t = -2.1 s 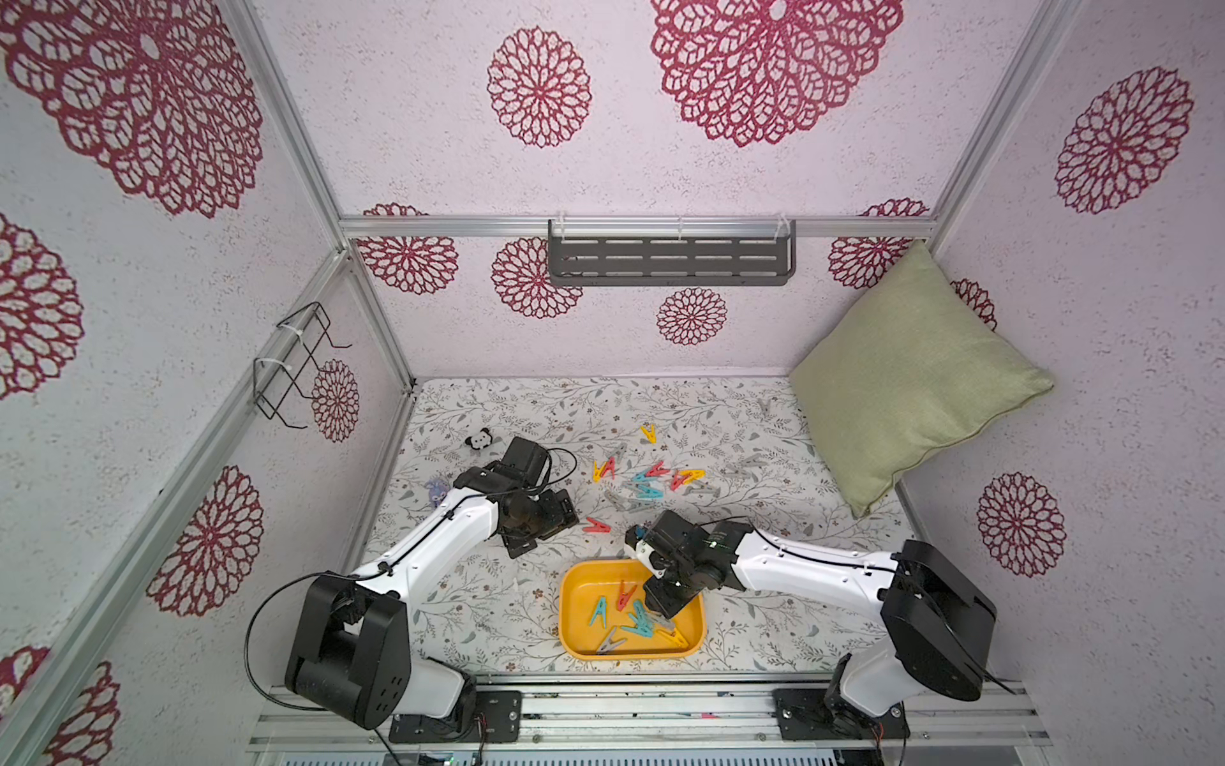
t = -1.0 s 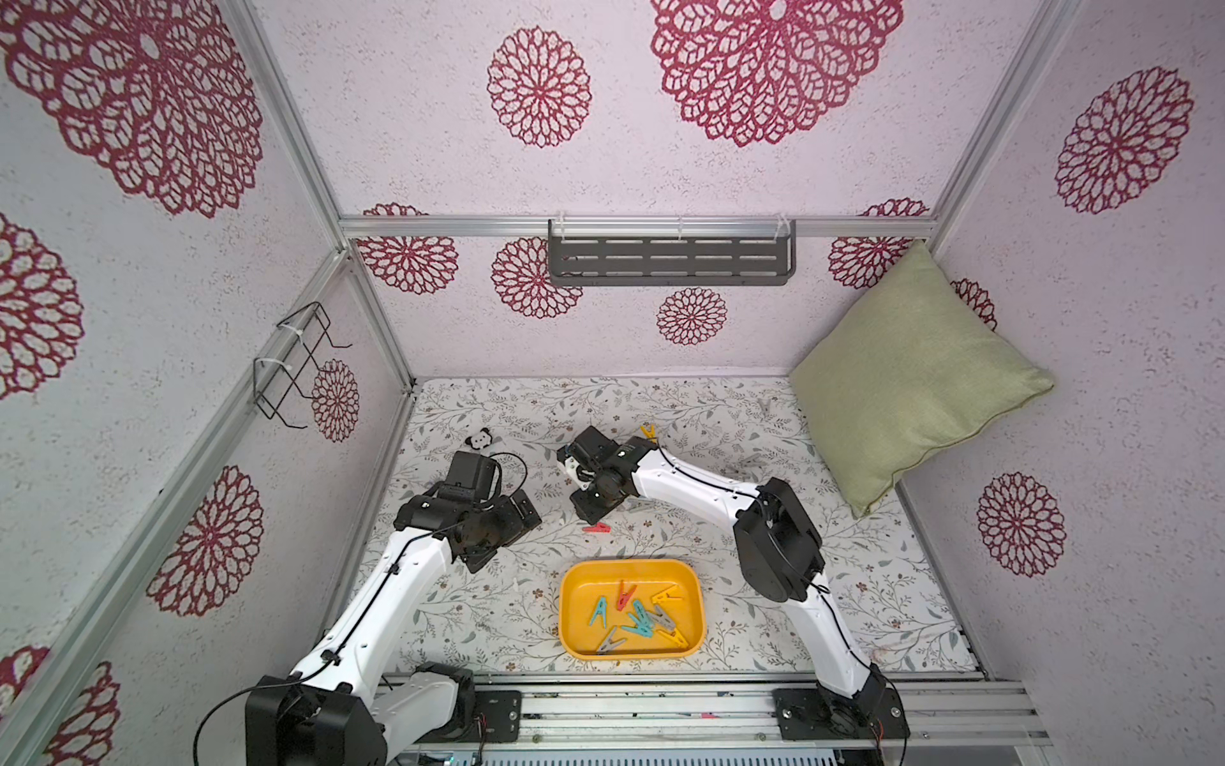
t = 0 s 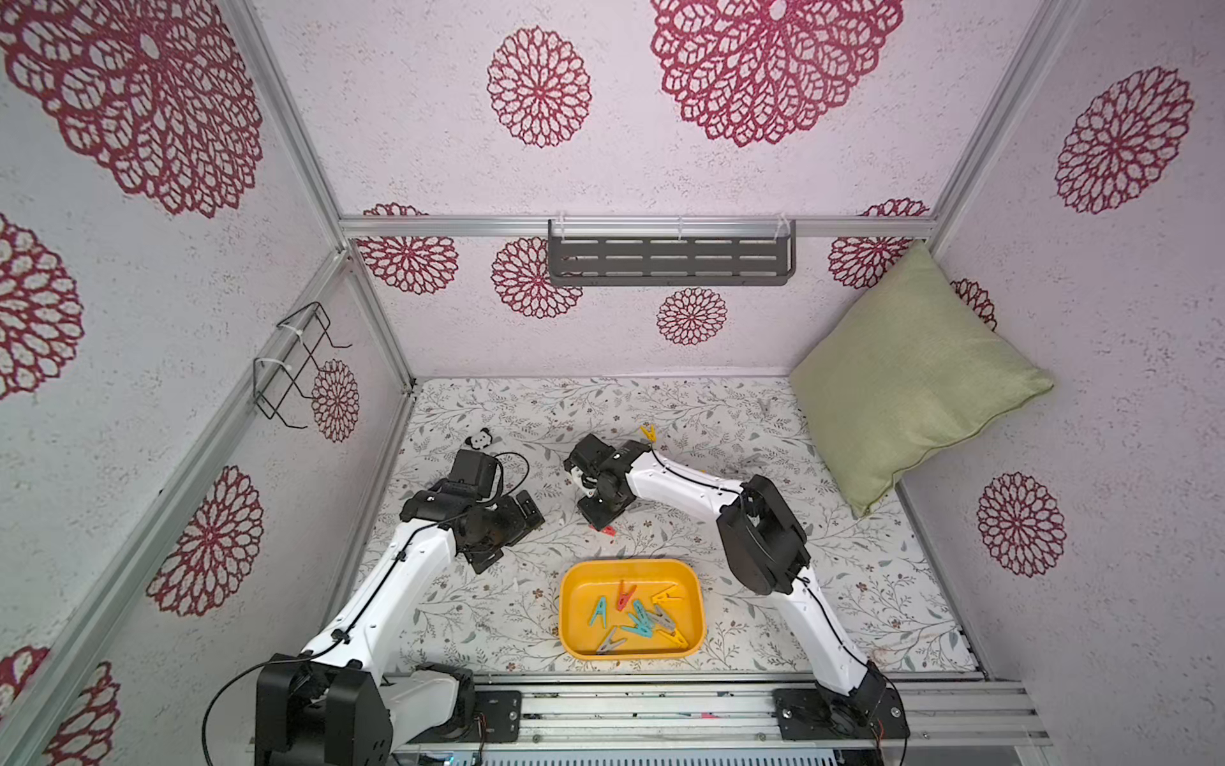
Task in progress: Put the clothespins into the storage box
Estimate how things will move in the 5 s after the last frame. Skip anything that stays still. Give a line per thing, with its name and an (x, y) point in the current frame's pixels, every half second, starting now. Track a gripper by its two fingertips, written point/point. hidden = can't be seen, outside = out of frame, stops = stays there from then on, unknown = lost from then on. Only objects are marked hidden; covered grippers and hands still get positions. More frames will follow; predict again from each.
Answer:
red clothespin: (603, 527) (621, 533) (657, 616) (663, 642) stops
gray clothespin: (750, 467) (750, 467) (750, 467) hidden hidden (750, 467) (750, 467) (750, 467) (733, 483) (689, 521) (665, 576)
robot's left gripper: (502, 553)/(542, 520) (511, 546)/(548, 512) (539, 545)/(576, 515) (552, 513)/(589, 483) (571, 469)/(613, 447) (570, 462)/(612, 445) (562, 463)/(602, 444) (561, 467)/(601, 448) (554, 483)/(595, 462) (544, 506)/(584, 481) (539, 526)/(578, 497)
robot's right gripper: (598, 517)/(600, 516) (615, 506)/(617, 505) (656, 607)/(662, 601) (665, 523)/(682, 518) (733, 466)/(748, 471) (755, 445)/(770, 452) (752, 444)/(766, 451) (756, 449)/(761, 452) (751, 462)/(752, 463) (684, 482)/(686, 482) (646, 562)/(651, 560)

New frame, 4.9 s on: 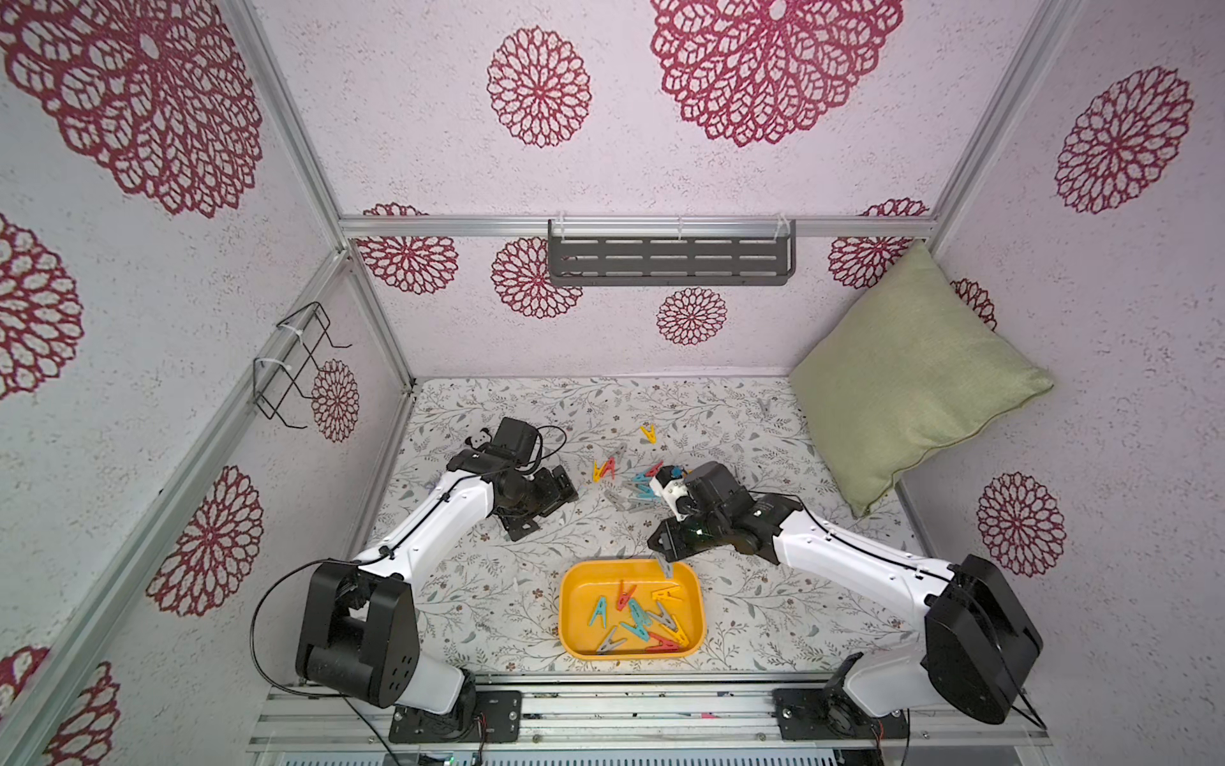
gray clothespin: (666, 565) (664, 599) stops
gray clothespin: hidden hidden (735, 479) (734, 478) (729, 477) (724, 475) (654, 529) (626, 586) stops
robot's left gripper: (538, 527)/(577, 498) (552, 509)/(591, 481) (576, 488)/(613, 462) (590, 477)/(627, 453) (588, 479)/(624, 455) (577, 486)/(615, 462) (550, 520)/(588, 492) (541, 543)/(577, 511) (554, 497)/(590, 466) (572, 470)/(606, 441) (573, 475)/(606, 446)
robot's right gripper: (650, 544)/(651, 544) (643, 520)/(660, 515) (721, 464)/(736, 467) (730, 468)/(744, 471) (736, 470)/(740, 471) (724, 463)/(726, 464) (642, 511)/(644, 510) (619, 587)/(628, 579) (638, 505)/(653, 498) (688, 470)/(709, 468) (686, 477)/(706, 474)

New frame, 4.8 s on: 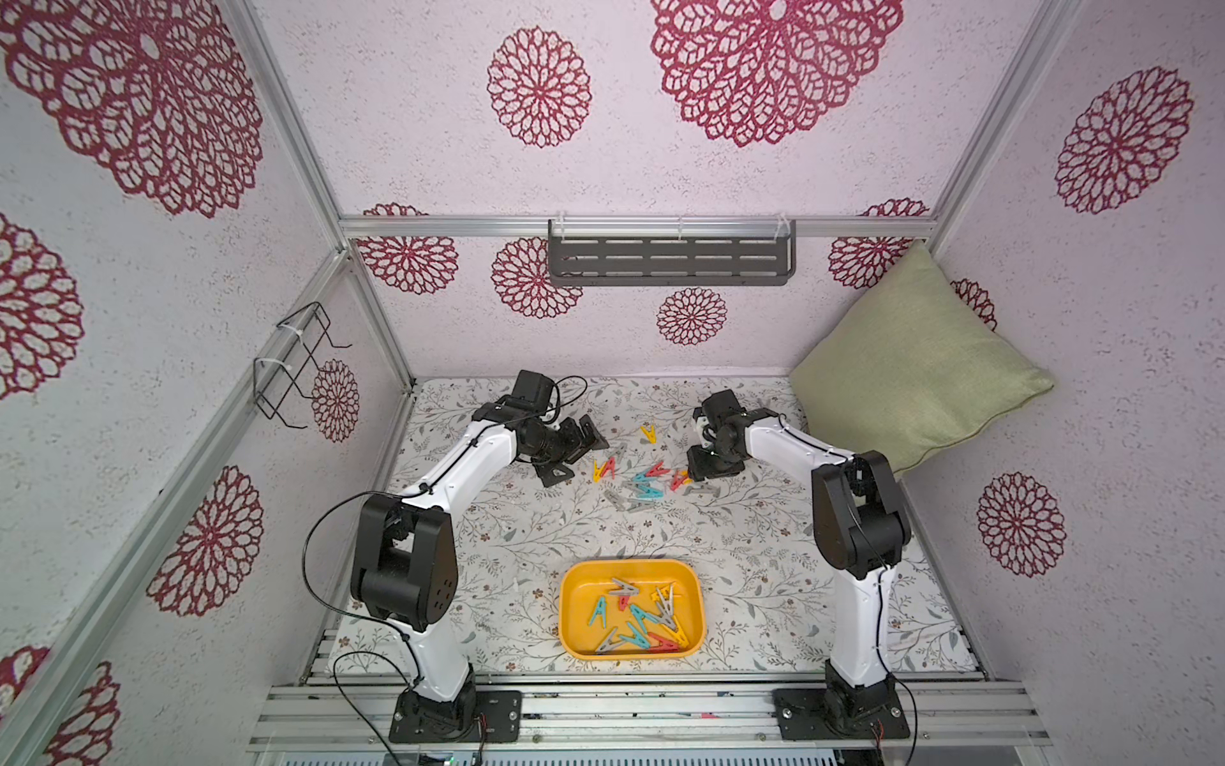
gray clothespin: (693, 492) (693, 492) (693, 492) (663, 538) (646, 603) (653, 616) stops
robot's left gripper: (573, 473)/(607, 445) (572, 475)/(606, 446) (569, 481)/(603, 453) (554, 501)/(589, 471) (524, 494)/(559, 461) (527, 491)/(558, 456) (545, 463)/(566, 445) (557, 465)/(579, 455) (575, 464)/(598, 457) stops
robot's right gripper: (690, 475)/(710, 472) (688, 484)/(704, 482) (696, 489)/(699, 488) (669, 485)/(671, 485) (642, 591)/(644, 589) (635, 578)/(652, 566) (648, 480)/(674, 477) (631, 464)/(662, 465) (645, 459)/(674, 464) (648, 458)/(676, 463) (655, 478)/(683, 484)

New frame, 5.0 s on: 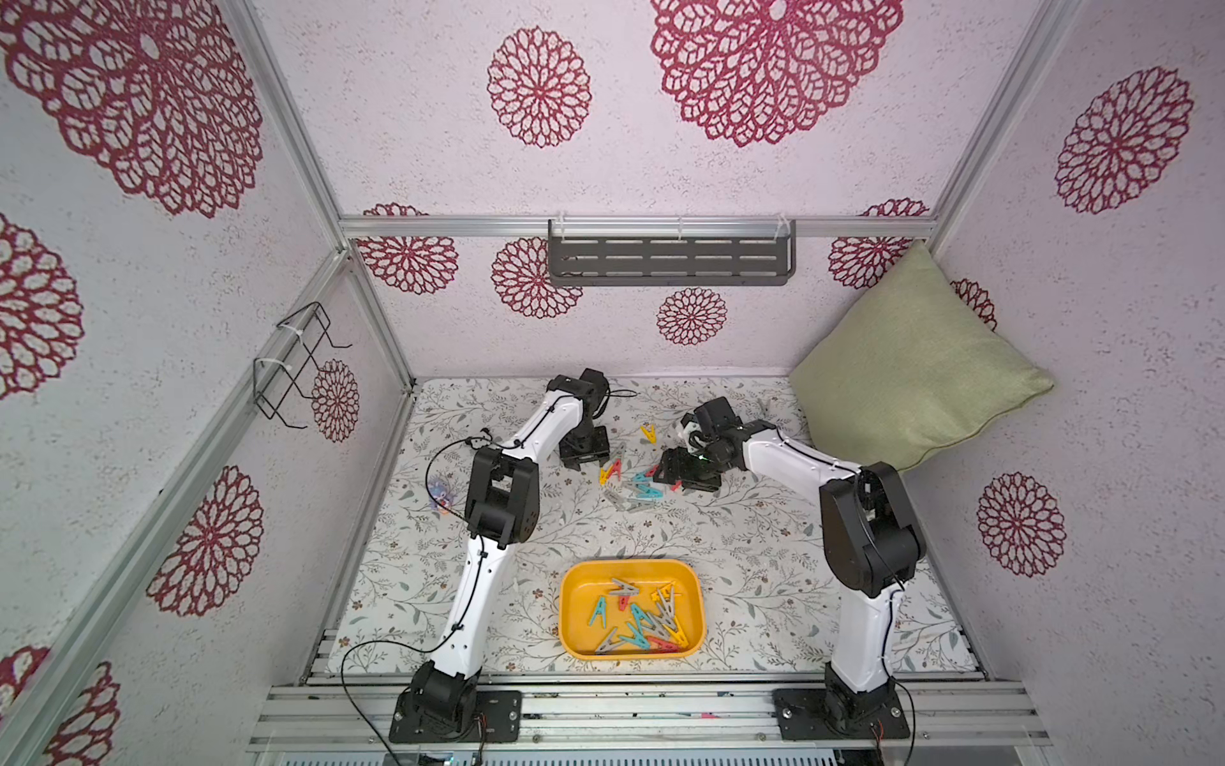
yellow clothespin: (605, 473) (605, 473) (605, 473) (595, 470) (600, 513) (596, 578) (590, 601) stops
gray clothespin: (618, 498) (618, 498) (618, 498) (618, 498) hidden hidden (618, 498) (618, 498) (618, 498) (618, 498) (628, 547)
robot's left gripper: (580, 468)/(602, 465) (589, 458)/(610, 455) (595, 470)/(605, 469) (593, 472)/(595, 472) (592, 483)/(594, 483) (592, 573)/(609, 573) (591, 547)/(617, 544) (566, 523)/(590, 513) (548, 532)/(571, 520) stops
robot's right gripper: (655, 478)/(683, 484) (658, 476)/(684, 482) (661, 474)/(687, 480) (665, 475)/(691, 480) (664, 486)/(688, 489) (674, 488)/(698, 490) (645, 486)/(664, 485) (603, 493)/(624, 487) (600, 497)/(615, 490) (604, 501)/(609, 498) (602, 503)/(608, 500)

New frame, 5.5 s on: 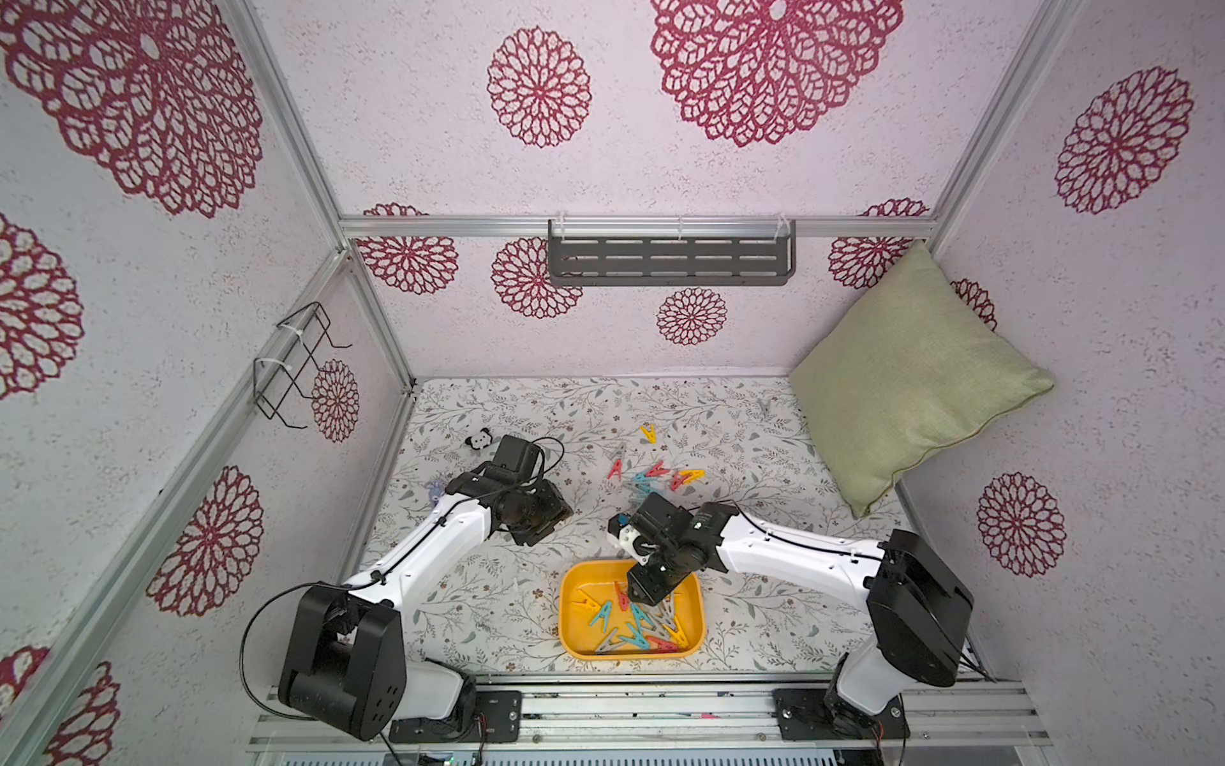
robot's left gripper: (552, 528)/(572, 512) (565, 500)/(585, 484) (568, 497)/(587, 483) (561, 495)/(579, 480) (560, 496)/(579, 481) (557, 508)/(576, 493) (555, 514)/(573, 498) (553, 512)/(572, 497) (554, 512)/(572, 496) (566, 511)/(585, 495) (569, 510)/(586, 494)
robot's right gripper: (631, 597)/(640, 590) (630, 532)/(648, 523) (632, 510)/(656, 503) (632, 515)/(662, 506) (622, 513)/(650, 505) (611, 515)/(638, 506) (597, 508)/(622, 501) (614, 511)/(631, 506) (633, 523)/(641, 521) (635, 516)/(643, 514) (617, 596)/(634, 582)

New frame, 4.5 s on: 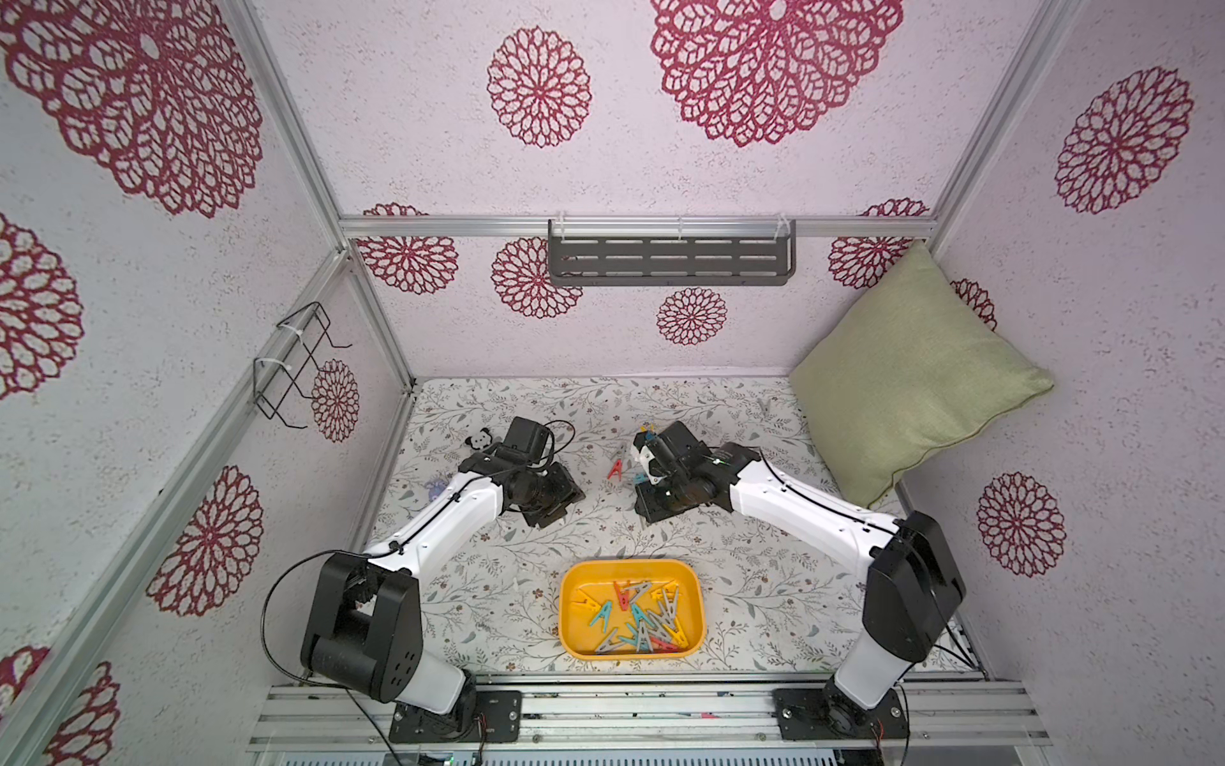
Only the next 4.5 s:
robot's left gripper: (566, 512)/(584, 496) (569, 510)/(586, 494) (569, 495)/(587, 480) (552, 493)/(569, 477) (538, 494)/(555, 478) (537, 503)/(553, 487) (533, 517)/(549, 500) (532, 519)/(548, 500) (541, 507)/(558, 489) (550, 491)/(567, 475)
robot's right gripper: (637, 511)/(644, 509) (618, 597)/(633, 584) (631, 499)/(654, 491) (633, 503)/(662, 491) (632, 499)/(659, 483) (633, 511)/(658, 497) (637, 514)/(653, 506) (645, 509)/(651, 506) (652, 520)/(658, 516) (626, 615)/(638, 602)

